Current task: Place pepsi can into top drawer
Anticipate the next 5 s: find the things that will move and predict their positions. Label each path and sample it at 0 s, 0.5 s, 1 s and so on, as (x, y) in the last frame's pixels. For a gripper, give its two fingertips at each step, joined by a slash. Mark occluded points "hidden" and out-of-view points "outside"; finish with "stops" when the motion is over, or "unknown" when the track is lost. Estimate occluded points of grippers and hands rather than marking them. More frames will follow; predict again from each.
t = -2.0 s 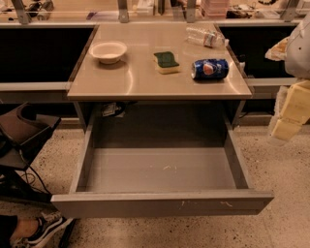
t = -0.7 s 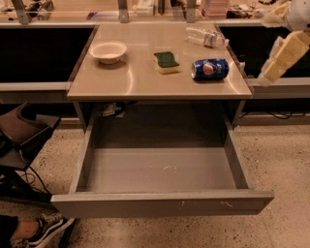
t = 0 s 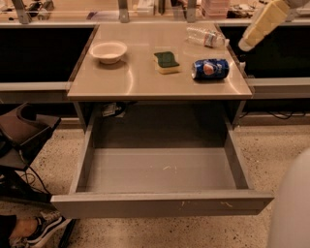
blue pepsi can: (210, 69) (210, 69) (210, 69) (210, 69) (210, 69) (210, 69) (210, 69) (210, 70) (207, 73) (206, 74) (205, 75)
robot gripper with yellow fingers: (243, 47)/(252, 0) (238, 40)/(248, 0) (224, 47)/(234, 4) (209, 61)/(217, 13) (200, 71)/(205, 29) (208, 79)/(211, 41) (203, 86)/(206, 52) (202, 85)/(204, 57) (201, 80)/(203, 64) stops

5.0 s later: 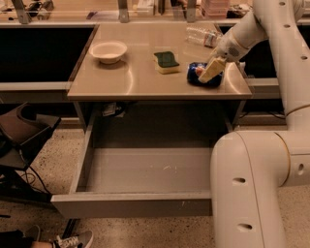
blue pepsi can: (205, 75) (213, 63) (239, 44) (260, 41) (228, 72) (193, 99) (181, 117) (178, 129) (174, 139) (169, 149) (167, 157)
robot gripper with yellow fingers: (201, 80)/(203, 65) (209, 71)/(211, 51) (235, 57)/(239, 27) (256, 58)/(260, 22) (226, 87)/(229, 56) (192, 110)/(194, 86) (179, 126)/(181, 105) (176, 138)/(177, 117) (172, 147)/(173, 128) (167, 156)/(168, 138) (164, 164)/(165, 146)

